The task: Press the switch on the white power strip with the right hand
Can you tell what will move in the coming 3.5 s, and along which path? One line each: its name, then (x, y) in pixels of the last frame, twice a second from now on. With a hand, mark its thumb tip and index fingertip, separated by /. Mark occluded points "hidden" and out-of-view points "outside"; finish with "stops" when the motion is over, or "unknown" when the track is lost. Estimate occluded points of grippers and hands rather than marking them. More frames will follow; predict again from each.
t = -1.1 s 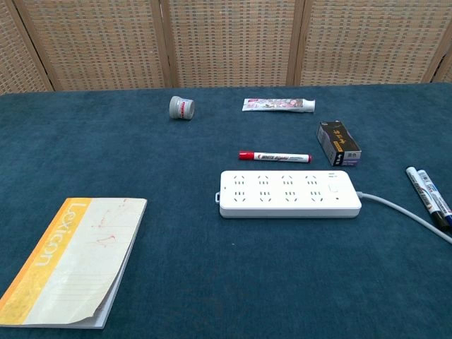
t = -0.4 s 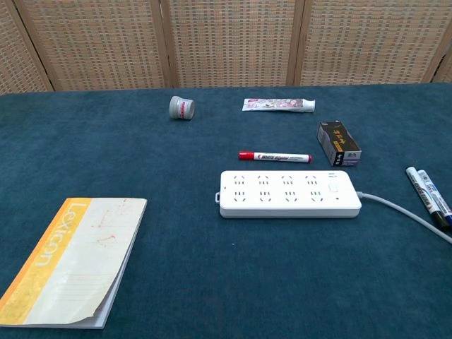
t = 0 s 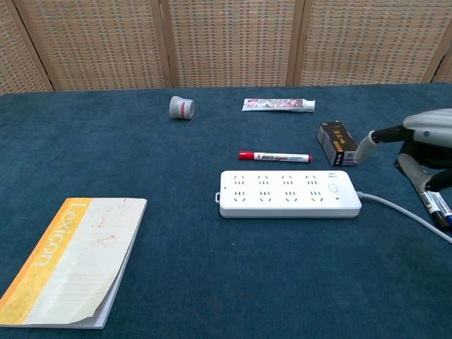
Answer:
five-fingered robot hand: (401, 157)/(357, 161) (366, 172)/(333, 178) (356, 182)/(328, 187) (358, 181)/(330, 187) (357, 179)/(332, 188) (353, 169)/(328, 180) (387, 151)/(355, 117) (430, 143)/(391, 58)

